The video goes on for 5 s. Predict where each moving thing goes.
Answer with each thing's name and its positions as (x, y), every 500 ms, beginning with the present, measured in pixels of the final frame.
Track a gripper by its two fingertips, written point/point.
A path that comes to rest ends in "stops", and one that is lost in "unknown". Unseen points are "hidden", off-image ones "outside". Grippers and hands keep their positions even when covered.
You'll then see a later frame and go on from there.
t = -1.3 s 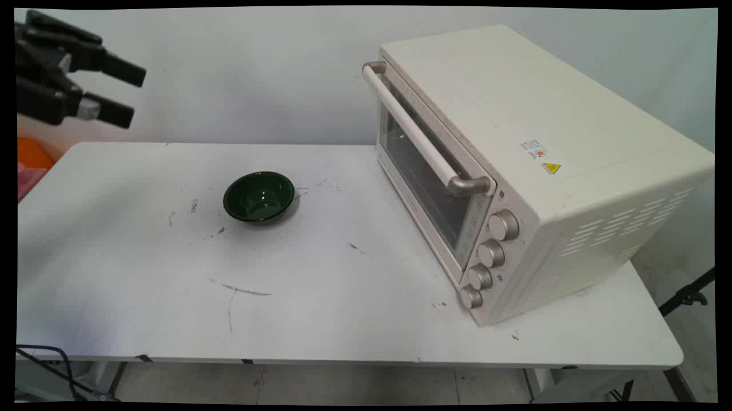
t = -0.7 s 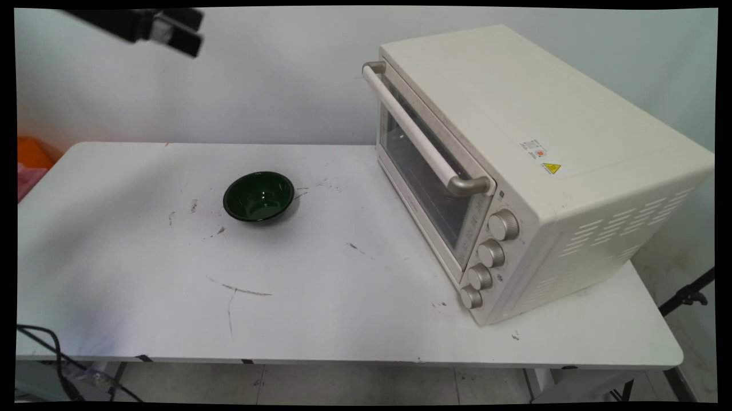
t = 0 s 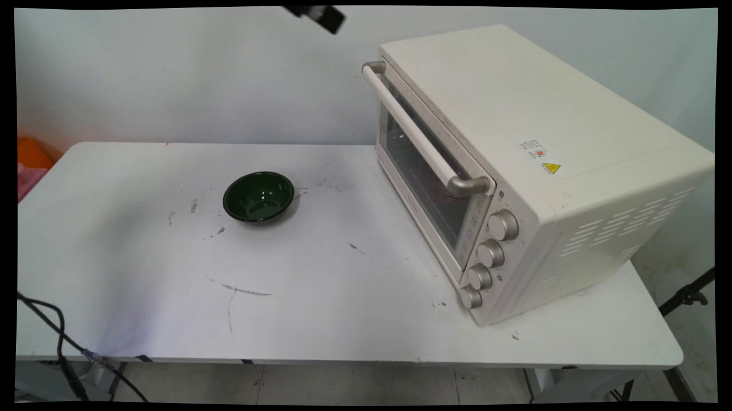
oven door with glass and handle: (426, 166) (426, 166) (426, 166) (425, 166) (422, 167) (419, 168) (415, 170) (405, 175) (394, 181) (383, 187) (375, 194)
black robot gripper: (341, 25)/(336, 17) (383, 63)/(386, 58) (407, 92)/(409, 88) (414, 105)/(416, 101) (412, 117)/(415, 113) (411, 129)/(414, 125) (403, 141)/(407, 137) (380, 152)/(387, 150) (359, 160)/(369, 157) (341, 173)/(351, 170) (330, 187)/(340, 184)

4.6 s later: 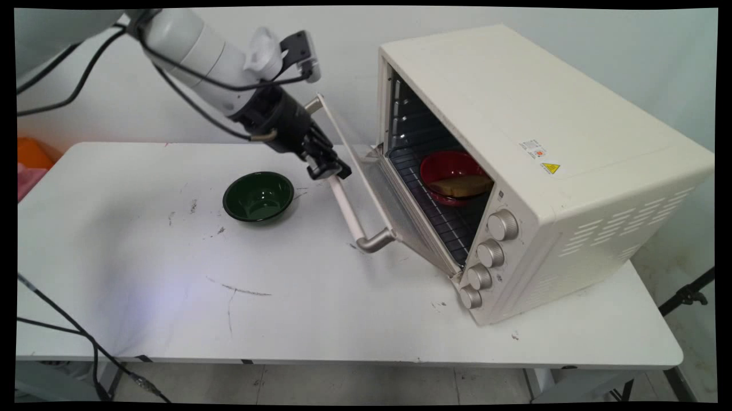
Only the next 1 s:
oven door with glass and handle: (381, 188) (373, 196) (366, 203)
black robot gripper: (337, 176)/(348, 172) (328, 190)/(338, 187) (319, 204)/(328, 202)

